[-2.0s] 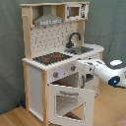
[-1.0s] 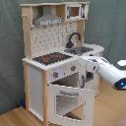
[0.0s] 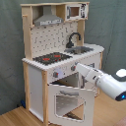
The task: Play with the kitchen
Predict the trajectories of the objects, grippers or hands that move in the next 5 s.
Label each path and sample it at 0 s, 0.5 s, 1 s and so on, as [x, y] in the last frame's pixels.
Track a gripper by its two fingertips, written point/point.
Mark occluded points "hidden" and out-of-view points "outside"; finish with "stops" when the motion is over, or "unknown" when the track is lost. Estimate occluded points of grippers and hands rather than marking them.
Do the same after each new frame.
gripper: [77, 62]/[84, 65] [75, 65]/[81, 68] [74, 68]/[78, 73] [73, 75]/[77, 80] [72, 81]/[75, 87] [70, 87]/[72, 94] [69, 91]/[71, 99] [70, 92]/[71, 101] [72, 92]/[73, 102] [76, 90]/[76, 100] [79, 91]/[80, 101]

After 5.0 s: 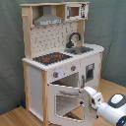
white oven door with window: [70, 107] [71, 106] [71, 104] [70, 102] [68, 100] [67, 99] [66, 98] [64, 97] stops
gripper: [79, 91]/[80, 101] [82, 92]/[84, 102] [83, 88]/[86, 98] [82, 86]/[85, 96] [79, 84]/[83, 92] [76, 82]/[81, 90] [74, 80]/[79, 88] [69, 79]/[75, 87] [68, 82]/[74, 88] [71, 82]/[77, 88] [72, 77]/[78, 84]

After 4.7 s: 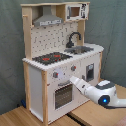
gripper: [72, 81]/[78, 87] [72, 76]/[78, 82] [72, 75]/[78, 79] [71, 75]/[78, 77] [70, 75]/[78, 75] [69, 75]/[78, 74] [69, 76]/[78, 73] [69, 78]/[77, 74] [66, 77]/[74, 73] [61, 77]/[69, 73] [56, 76]/[64, 72]

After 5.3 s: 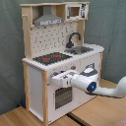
gripper: [53, 75]/[61, 72] [54, 75]/[58, 73] [56, 74]/[56, 74] [56, 74]/[56, 74] [56, 74]/[56, 74] [56, 74]/[56, 74] [56, 74]/[56, 74] [56, 74]/[56, 74] [56, 75]/[56, 75] [55, 71]/[59, 79] [59, 72]/[63, 80]

